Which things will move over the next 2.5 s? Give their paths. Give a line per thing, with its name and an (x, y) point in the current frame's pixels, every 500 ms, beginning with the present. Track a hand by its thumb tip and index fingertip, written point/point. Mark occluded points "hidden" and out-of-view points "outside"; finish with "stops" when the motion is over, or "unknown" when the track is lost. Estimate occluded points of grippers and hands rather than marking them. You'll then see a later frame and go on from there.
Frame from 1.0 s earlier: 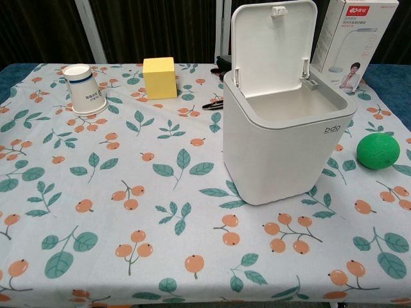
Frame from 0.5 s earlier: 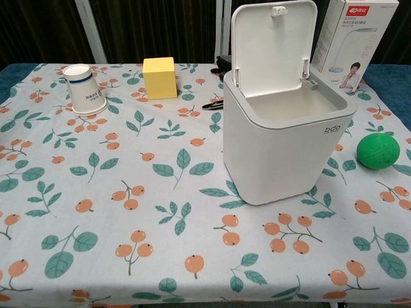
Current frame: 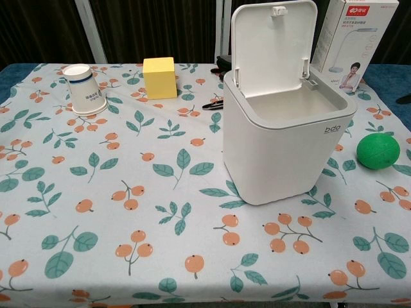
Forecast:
green ball: (378, 151) (378, 151) (389, 130) (398, 51) (344, 43) hidden
robot hand: (396, 101)/(410, 55) (389, 175)/(353, 121) (384, 152)/(368, 120) (395, 81)/(390, 33) (345, 79)/(321, 34) (389, 78)/(396, 27)

